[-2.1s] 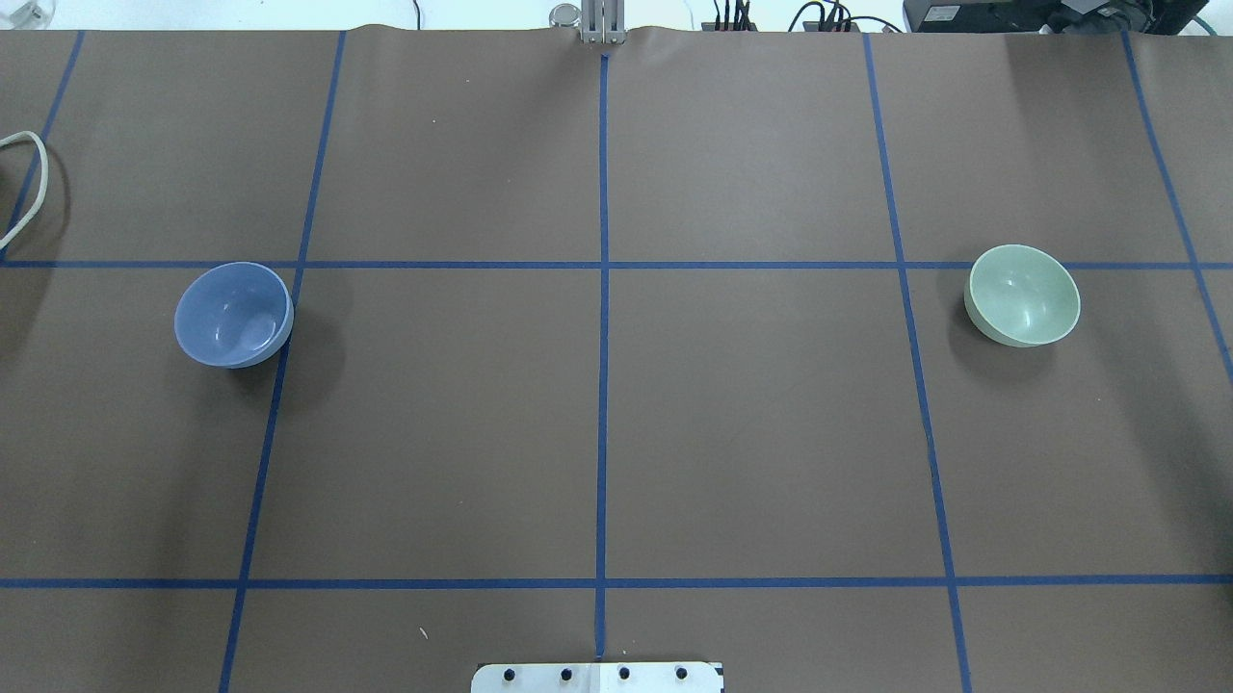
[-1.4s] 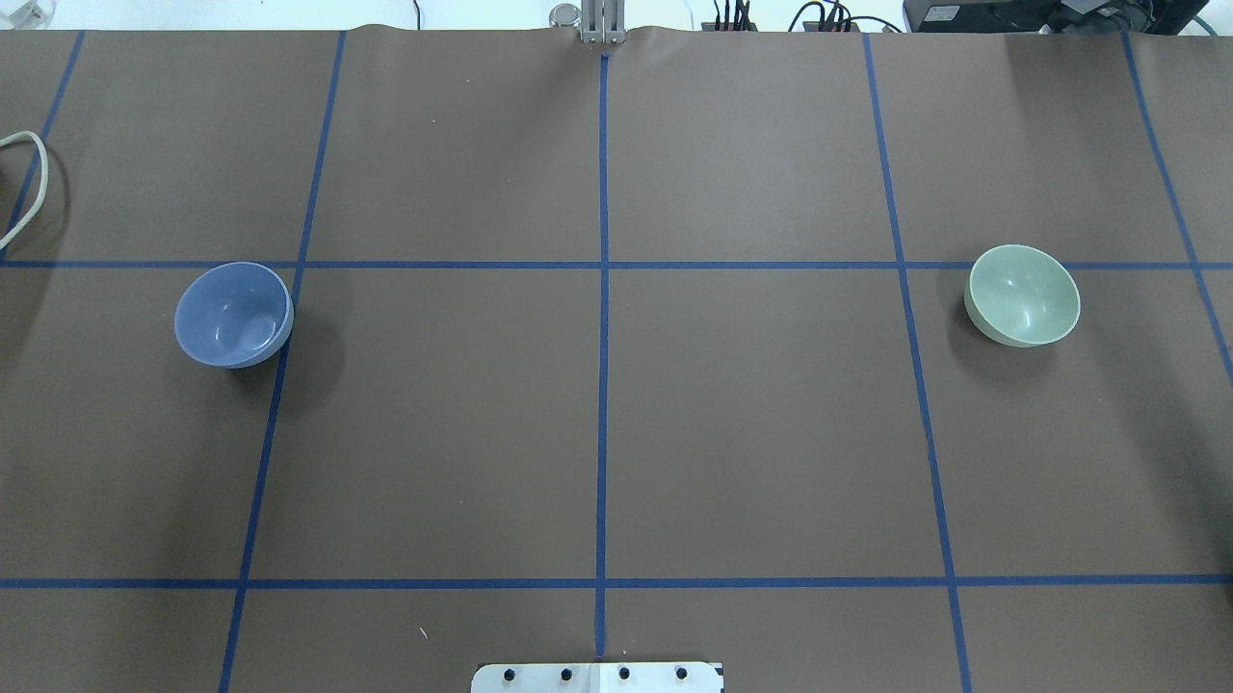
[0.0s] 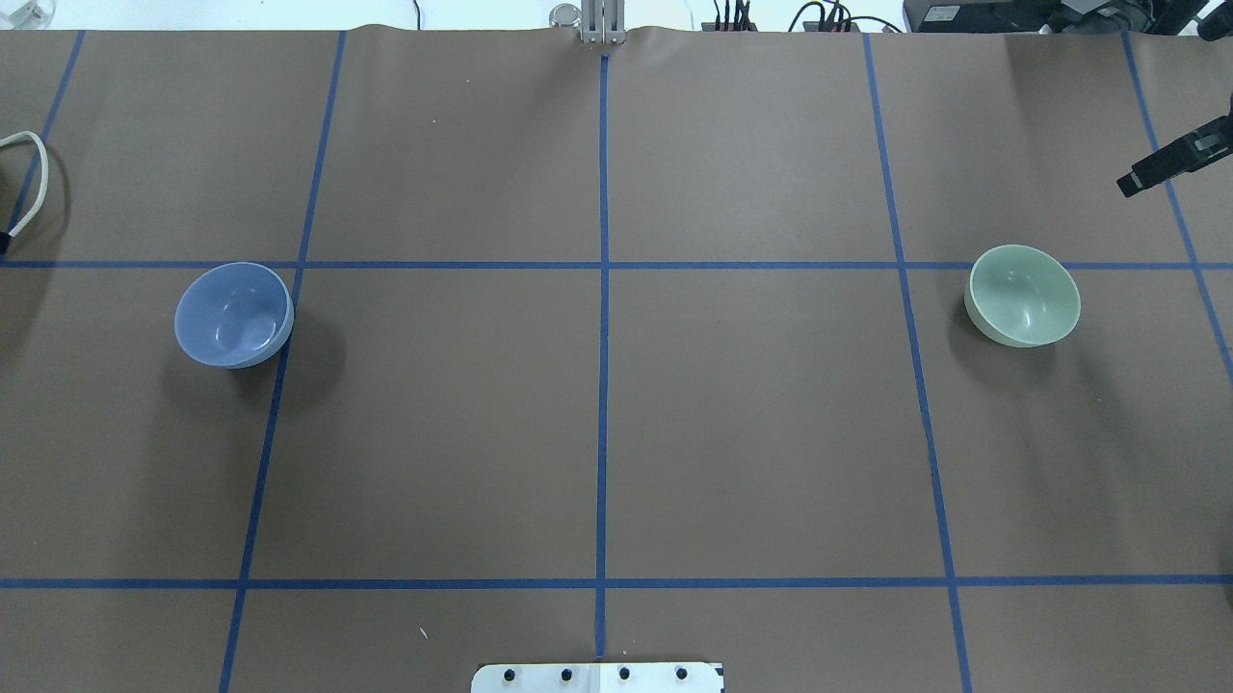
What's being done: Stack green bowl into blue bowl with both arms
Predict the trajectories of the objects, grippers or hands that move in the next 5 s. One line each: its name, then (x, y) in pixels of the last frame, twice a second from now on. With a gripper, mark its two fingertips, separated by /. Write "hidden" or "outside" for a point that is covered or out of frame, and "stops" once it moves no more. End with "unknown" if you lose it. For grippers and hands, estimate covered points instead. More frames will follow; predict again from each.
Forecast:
blue bowl: (233, 316) (233, 316) (233, 315) (237, 315) (253, 311) (326, 287) (412, 294) (499, 321) (586, 348) (603, 353) (600, 351)
robot's left gripper: outside/(2, 246) (82, 282)/(148, 299) (142, 279)/(193, 293) (176, 285)/(205, 293) (209, 293)/(222, 296) (255, 272)/(258, 272) (425, 305)/(428, 305) (518, 334)/(521, 334) (548, 349)/(552, 349) (547, 347)/(550, 347) (536, 336)/(566, 337)

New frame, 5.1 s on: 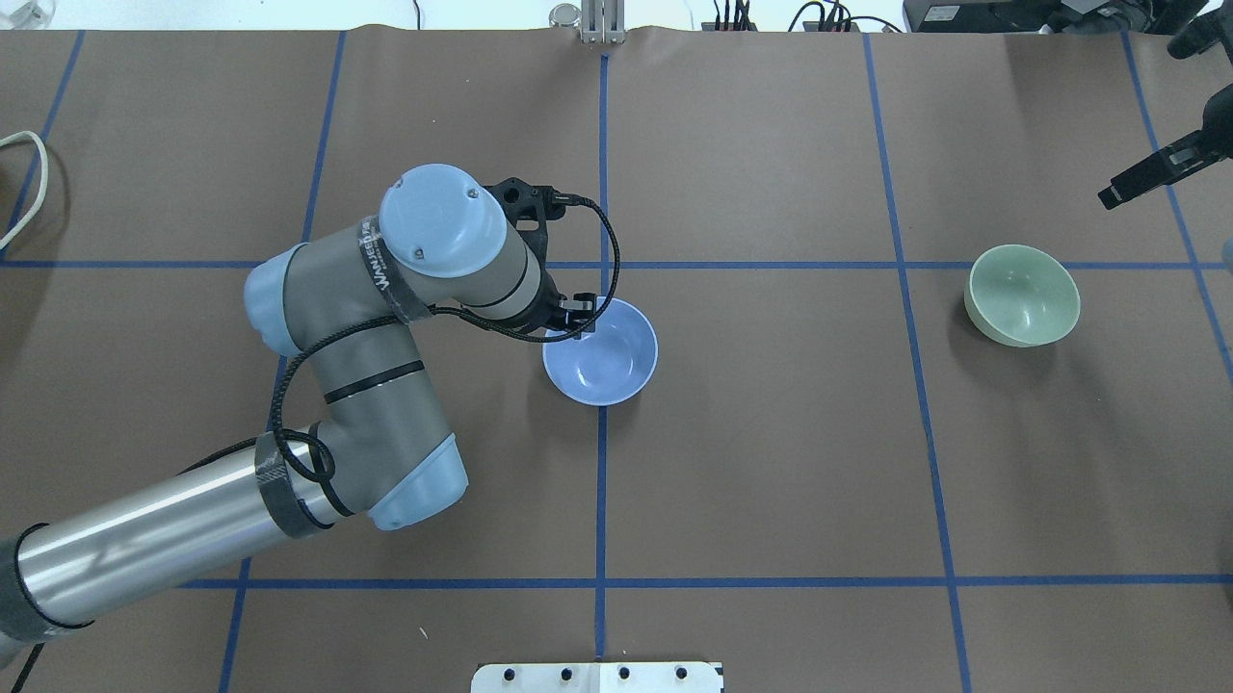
green bowl: (1021, 296) (1021, 296) (1021, 296) (1021, 296) (1021, 296) (1021, 296) (1018, 298) (963, 259) (778, 238) (662, 273) (591, 317)
robot's left gripper: (527, 329)/(569, 330) (367, 253)/(441, 259) (71, 149)/(146, 176) outside outside outside outside outside outside stops
robot's right gripper: (1107, 200)/(1169, 171) (1108, 203)/(1170, 174) (1121, 226)/(1180, 195) (1099, 266)/(1154, 234) (1049, 280)/(1101, 250) (1032, 292)/(1072, 267) (1045, 285)/(1049, 282) (1017, 251)/(1020, 250) (815, 239)/(819, 239) (669, 291)/(672, 292) (643, 329)/(647, 330)

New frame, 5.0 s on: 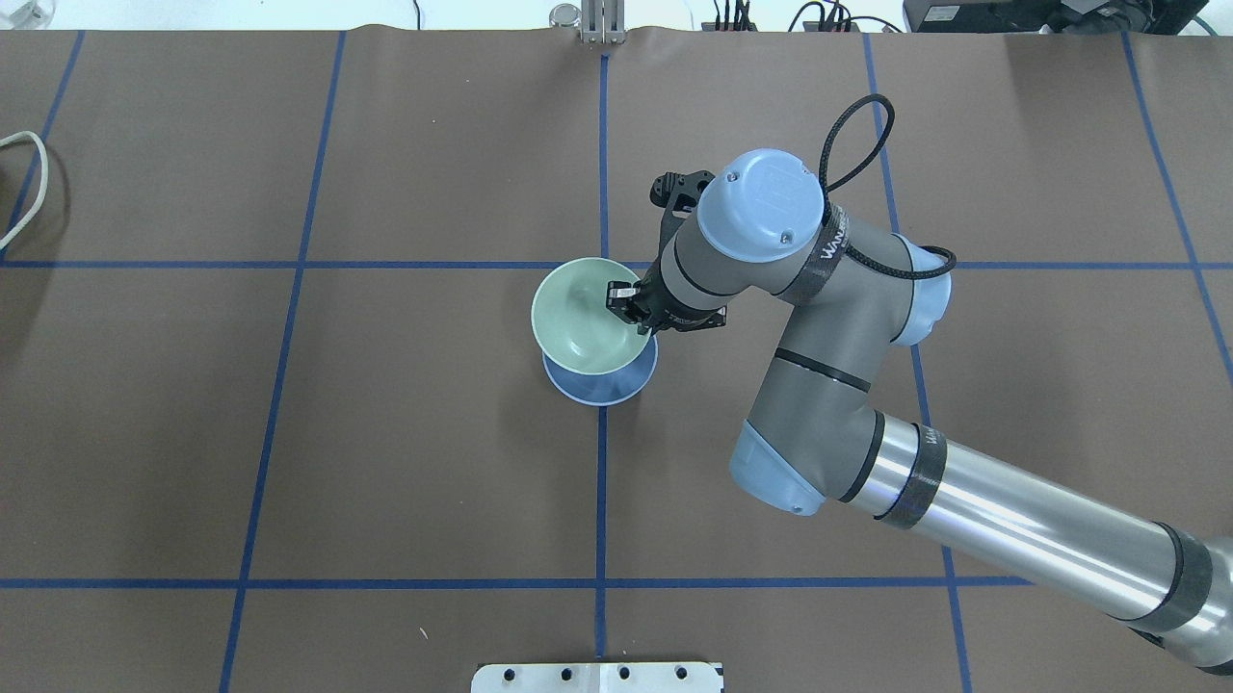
green bowl: (591, 316) (591, 329) (593, 334) (595, 337) stops
robot's right gripper: (643, 327)/(647, 328) (644, 341)/(648, 341) (649, 346)/(653, 346) (649, 347)/(653, 347) (647, 351)/(650, 351) (645, 352)/(652, 352) (629, 339)/(670, 344) (686, 248)/(759, 250) (886, 154)/(959, 143) (1118, 148)/(1191, 129) outside

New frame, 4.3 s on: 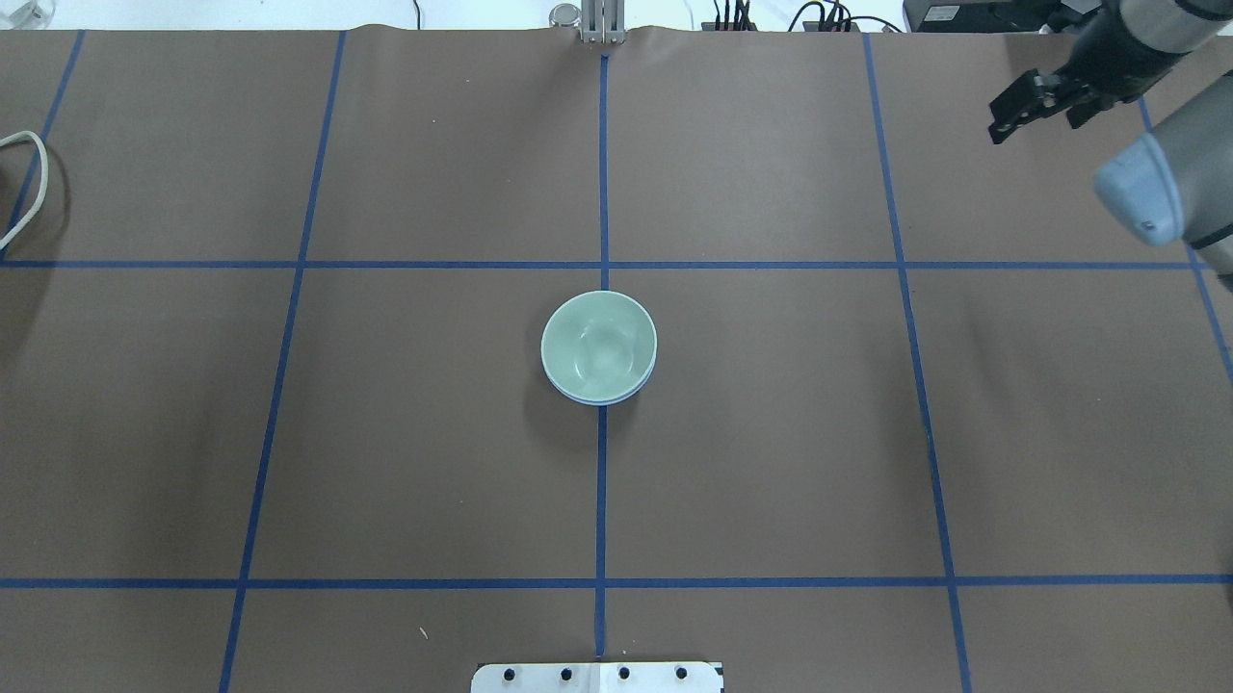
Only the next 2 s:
robot's right gripper: (996, 138)/(1068, 123) outside outside outside outside

